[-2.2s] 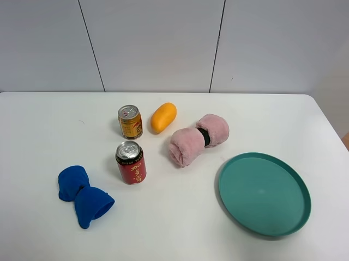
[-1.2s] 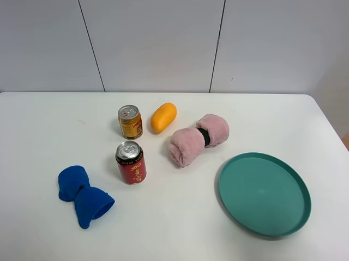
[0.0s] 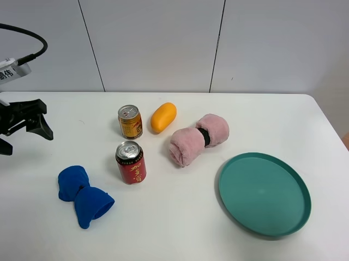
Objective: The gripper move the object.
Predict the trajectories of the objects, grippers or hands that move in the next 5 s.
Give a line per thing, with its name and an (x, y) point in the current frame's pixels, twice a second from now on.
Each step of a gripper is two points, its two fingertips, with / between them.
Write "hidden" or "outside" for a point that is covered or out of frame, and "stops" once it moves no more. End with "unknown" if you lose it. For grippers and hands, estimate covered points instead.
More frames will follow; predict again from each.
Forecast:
rolled blue cloth: (84, 196) (84, 196) (84, 196) (84, 196) (84, 197) (80, 180) (71, 138) (64, 97) (130, 87) (214, 121) (252, 164)
black robot gripper: (52, 139)/(11, 153) (65, 172)/(26, 188) (88, 173)/(53, 187) (93, 182)/(61, 196) (95, 185)/(64, 198) (89, 171)/(67, 182) (78, 126)/(70, 136) (69, 82)/(75, 91) (136, 80)/(142, 87) (219, 115)/(231, 124) (257, 167)/(270, 178)

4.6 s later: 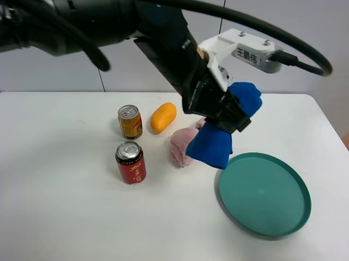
rolled blue cloth: (224, 126) (256, 169) (280, 177) (272, 173) (265, 171) (263, 175) (266, 179) stops
black robot gripper: (229, 119)/(242, 129) (261, 173)/(274, 185) (283, 188)/(296, 200) (275, 182)/(288, 194) (269, 179)/(281, 190) (265, 181)/(279, 193) (259, 166)/(282, 178) (270, 112)/(296, 105) outside outside outside

